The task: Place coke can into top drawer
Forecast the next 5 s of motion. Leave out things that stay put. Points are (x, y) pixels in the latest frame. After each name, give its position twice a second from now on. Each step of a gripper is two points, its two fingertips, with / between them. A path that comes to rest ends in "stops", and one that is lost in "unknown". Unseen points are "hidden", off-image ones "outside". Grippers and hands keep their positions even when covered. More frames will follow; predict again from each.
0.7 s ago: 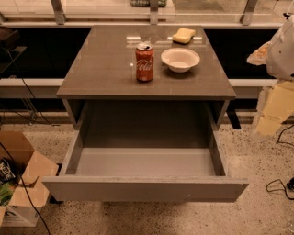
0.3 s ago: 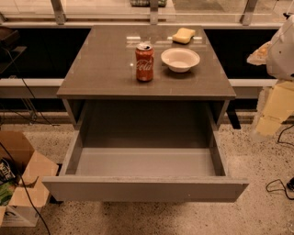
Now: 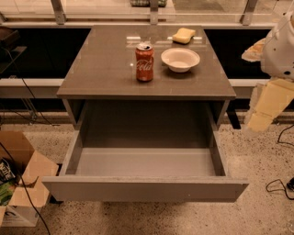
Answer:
red coke can: (144, 62) (144, 62) (144, 62) (144, 62) (144, 62) (144, 62) (144, 62) (144, 62) (144, 62) (142, 62) (136, 62)
robot gripper with yellow fingers: (248, 133)/(243, 56) (237, 127)/(236, 54) (219, 116)/(222, 47) (197, 103)/(205, 39) (175, 90)/(187, 30) (155, 81)/(168, 29) (150, 80)/(165, 31) (147, 80)/(163, 36) (138, 77)/(155, 43) (128, 75)/(144, 45) (124, 71)/(136, 50)

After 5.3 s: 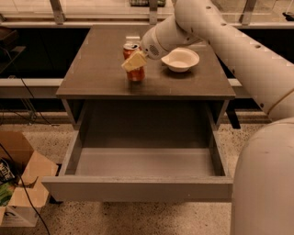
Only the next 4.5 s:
red coke can: (134, 62) (138, 73) (142, 84) (147, 102) (153, 134) (158, 138) (162, 142) (167, 145) (170, 145) (171, 146)
robot gripper with yellow fingers: (123, 67)/(131, 53) (126, 79)/(136, 62) (130, 90)/(140, 71) (134, 107)/(144, 88) (141, 138)/(151, 121) (146, 141)/(155, 126) (150, 145)/(159, 130) (154, 147)/(163, 134) (159, 146)/(167, 134) (160, 147)/(168, 136)

